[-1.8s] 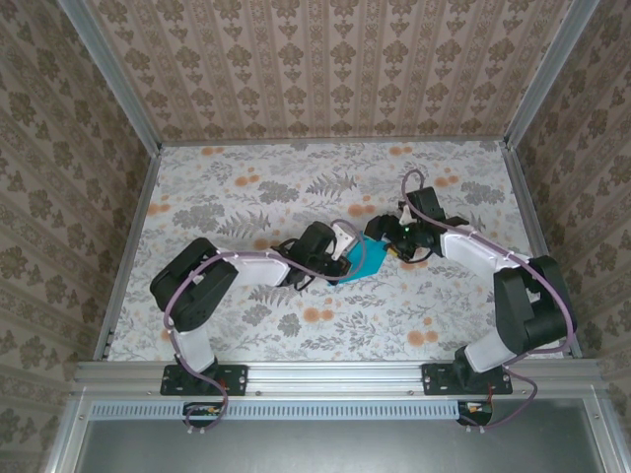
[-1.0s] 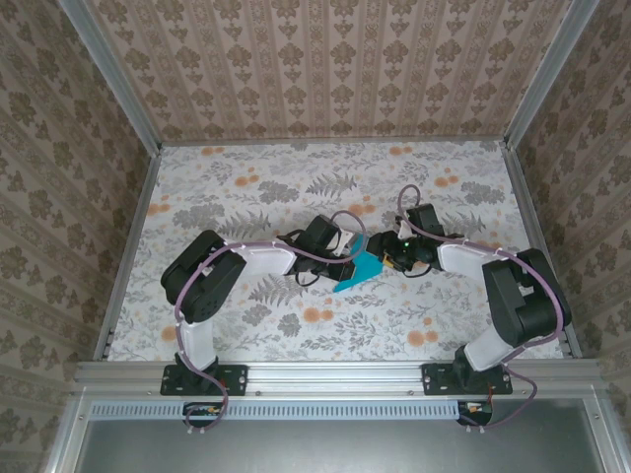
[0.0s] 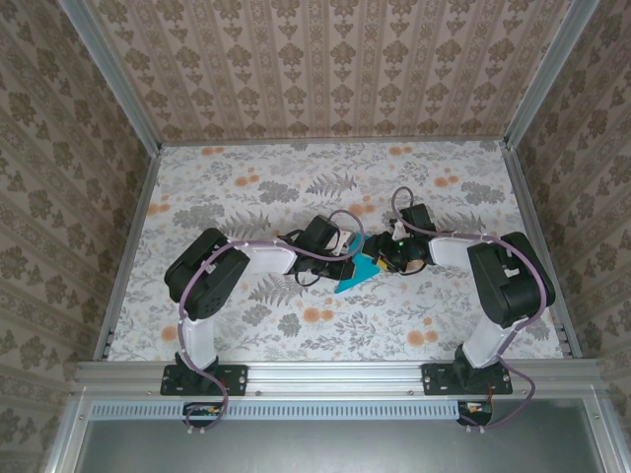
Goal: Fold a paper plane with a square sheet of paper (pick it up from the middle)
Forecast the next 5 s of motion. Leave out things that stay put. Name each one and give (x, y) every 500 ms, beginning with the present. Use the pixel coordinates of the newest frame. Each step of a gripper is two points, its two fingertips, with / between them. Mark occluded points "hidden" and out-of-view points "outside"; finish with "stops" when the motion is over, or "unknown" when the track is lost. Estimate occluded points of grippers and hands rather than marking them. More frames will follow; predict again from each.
robot's left gripper: (351, 273)/(352, 273) (351, 272)/(351, 272) (350, 270)/(353, 270) (348, 265)/(352, 265) (347, 265)/(351, 265) (336, 261)/(346, 261) (341, 261)/(348, 261) (346, 265)/(351, 265) (346, 261)/(351, 261) (351, 265)/(356, 265) (349, 267)/(353, 267)

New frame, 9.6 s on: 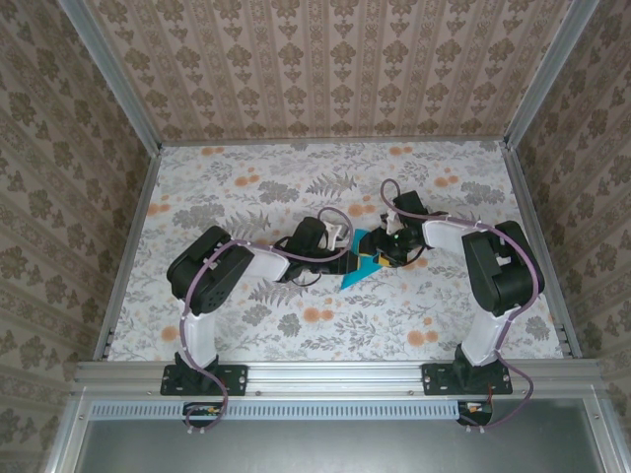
robot's left gripper: (355, 264)/(359, 264) (344, 254)/(349, 254) (354, 262)/(355, 262) (352, 265)/(353, 265) (351, 265)/(351, 265) (351, 266)/(351, 266) stops
robot's right gripper: (359, 253)/(374, 261) (359, 253)/(374, 261) (359, 253)/(375, 261) (360, 254)/(375, 262) (361, 256)/(376, 263) (362, 258)/(377, 264) (363, 258)/(377, 264) (363, 259)/(377, 264) (362, 255)/(376, 261) (365, 249)/(367, 251) (357, 258)/(358, 258)

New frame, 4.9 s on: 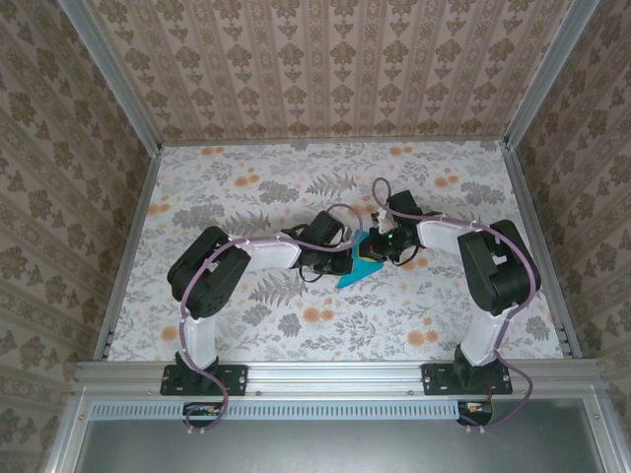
robot's right gripper: (358, 256)/(358, 256) (364, 254)/(365, 254) (373, 233)/(373, 233) (361, 253)/(361, 253) (374, 238)/(374, 239) (390, 226)/(390, 226) (365, 249)/(366, 249) (364, 256)/(364, 256) stops

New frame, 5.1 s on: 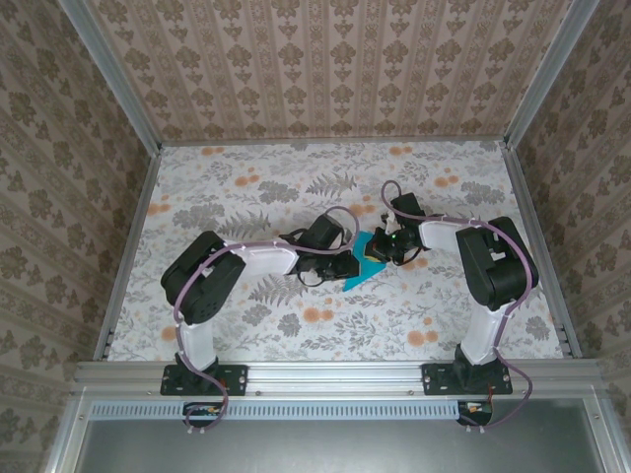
turquoise folded paper: (367, 258) (367, 258) (367, 258) (360, 257) (353, 256) (349, 256) (352, 258) stops
robot's left gripper: (353, 274)/(357, 273) (352, 279)/(356, 279) (353, 284)/(355, 283) (349, 298)/(349, 298) (328, 264)/(329, 264) (335, 267)/(335, 267) (342, 269)/(342, 269) (344, 275)/(344, 275) stops
robot's right gripper: (366, 257)/(366, 257) (366, 257)/(366, 257) (365, 257)/(366, 258) (364, 258)/(365, 258) (357, 254)/(357, 255) (347, 254)/(347, 254) (349, 252)/(351, 254) (347, 262)/(350, 264) (351, 269)/(355, 271) (346, 260)/(348, 261) (347, 265)/(348, 266)

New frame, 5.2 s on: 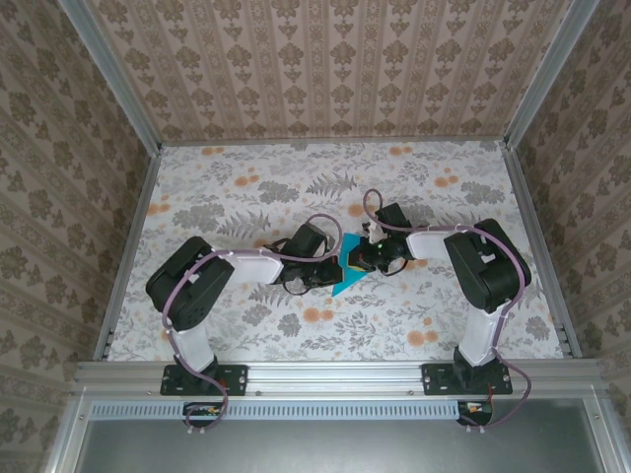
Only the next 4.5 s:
turquoise folded paper: (354, 260) (355, 260) (355, 260) (355, 260) (354, 260) (354, 260) (353, 260) (346, 243) (336, 219) (332, 213)
robot's left gripper: (341, 279)/(341, 279) (340, 282)/(341, 282) (341, 282)/(341, 281) (339, 280)/(343, 278) (314, 252)/(331, 246) (287, 251)/(315, 242) (278, 251)/(307, 240) (281, 256)/(307, 244) (303, 247)/(320, 233) (320, 238)/(328, 225)
robot's right gripper: (347, 265)/(348, 266) (351, 259)/(351, 259) (364, 234)/(365, 235) (374, 218)/(381, 225) (357, 246)/(366, 253) (351, 249)/(361, 256) (346, 251)/(353, 257) (344, 251)/(345, 252) (331, 210)/(332, 211) (330, 206)/(330, 207)

